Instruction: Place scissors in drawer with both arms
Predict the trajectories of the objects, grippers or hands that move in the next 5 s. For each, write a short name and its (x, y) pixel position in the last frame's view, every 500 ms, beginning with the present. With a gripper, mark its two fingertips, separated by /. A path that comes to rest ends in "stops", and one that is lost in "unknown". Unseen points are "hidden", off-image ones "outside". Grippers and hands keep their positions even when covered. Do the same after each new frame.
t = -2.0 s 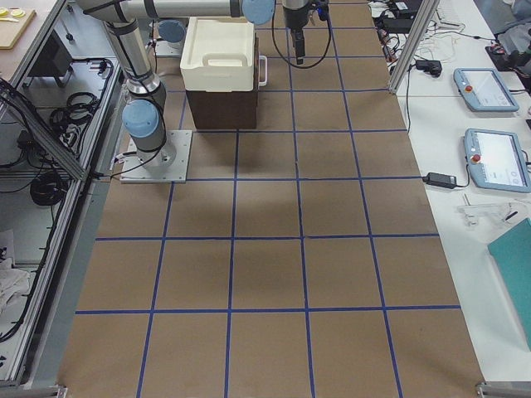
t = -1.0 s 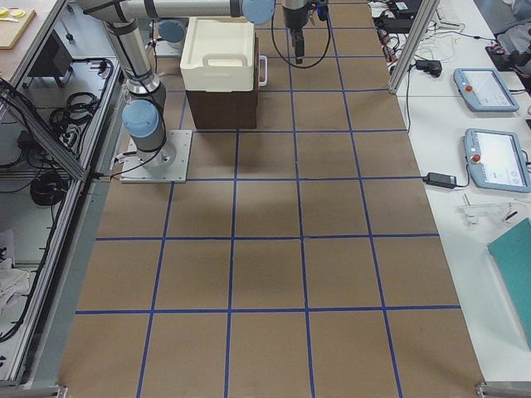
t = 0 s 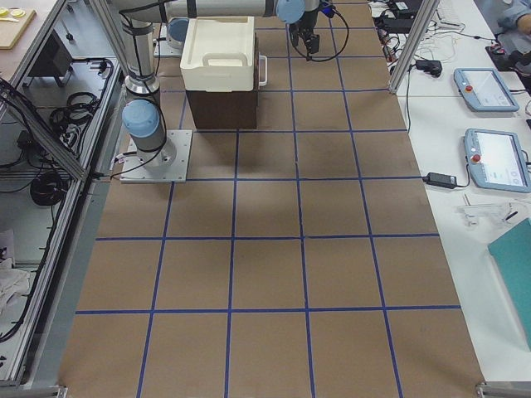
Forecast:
right gripper: (309, 61)/(294, 49) (304, 63)/(287, 52) (300, 67)/(280, 57) (298, 67)/(276, 59) (297, 67)/(274, 61) (293, 71)/(270, 66) (290, 72)/(267, 67) (288, 73)/(265, 68) (287, 74)/(264, 69) stops

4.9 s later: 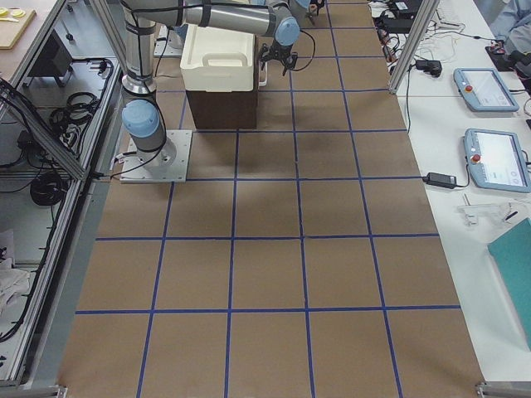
wooden drawer with white handle: (239, 74) (239, 74) (239, 74) (240, 74) (242, 74) (244, 74) (249, 74) (257, 74) (265, 74) (273, 75) (277, 75)
right gripper: (284, 75)/(261, 70) (284, 76)/(262, 71) (284, 77)/(263, 72) (286, 78)/(264, 73) (288, 78)/(266, 74) (290, 79)/(268, 75) (295, 78)/(273, 76) (302, 77)/(281, 76) (310, 75)/(288, 74) (318, 73)/(296, 73) (324, 74)/(301, 74)

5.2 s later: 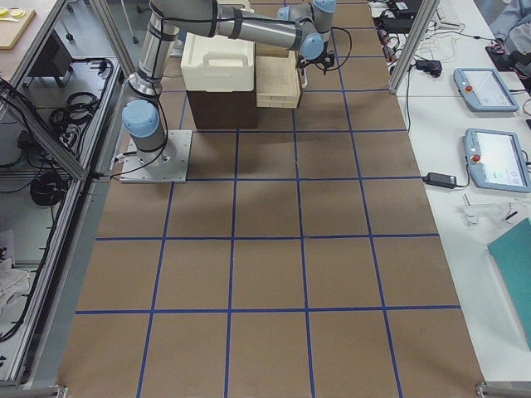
right gripper: (325, 75)/(303, 75) (326, 74)/(304, 75) (328, 70)/(305, 69) (329, 63)/(306, 60) (328, 64)/(307, 56) (324, 65)/(306, 53) (313, 65)/(300, 51) (302, 65)/(293, 50) (297, 66)/(290, 51) (293, 68)/(288, 52) (289, 69)/(287, 53)

